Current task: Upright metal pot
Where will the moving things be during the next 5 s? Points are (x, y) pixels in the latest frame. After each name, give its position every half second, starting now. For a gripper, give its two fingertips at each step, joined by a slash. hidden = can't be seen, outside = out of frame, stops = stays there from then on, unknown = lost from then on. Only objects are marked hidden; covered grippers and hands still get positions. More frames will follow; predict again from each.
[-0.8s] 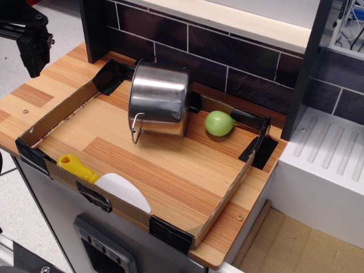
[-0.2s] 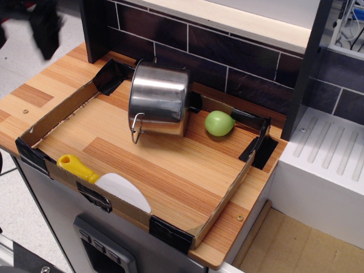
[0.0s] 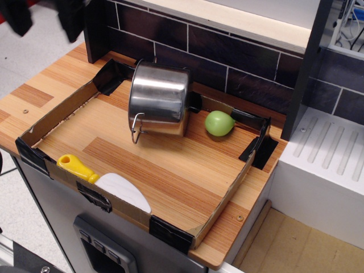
stainless steel pot: (160, 100) (160, 100) (160, 100) (160, 100) (159, 101) (155, 112) (152, 118) (156, 123) (132, 106) (126, 96) (116, 101)
black robot gripper: (22, 35)/(72, 41) outside (103, 40)/(148, 24) (117, 51)/(163, 38) (126, 70)/(171, 59) (129, 79)/(169, 71) (133, 82)/(158, 79) (139, 84)/(151, 84) (122, 61)/(132, 63) (125, 52)/(133, 56) (127, 61)/(134, 66)

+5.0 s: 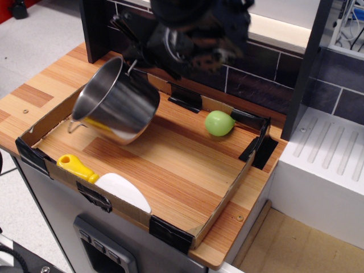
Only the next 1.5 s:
stainless steel pot: (116, 101) (105, 111) (106, 114) (106, 117)
black robot gripper: (127, 61)/(134, 66) (130, 70)/(141, 78) (128, 52)/(157, 63) (126, 34)/(173, 48)

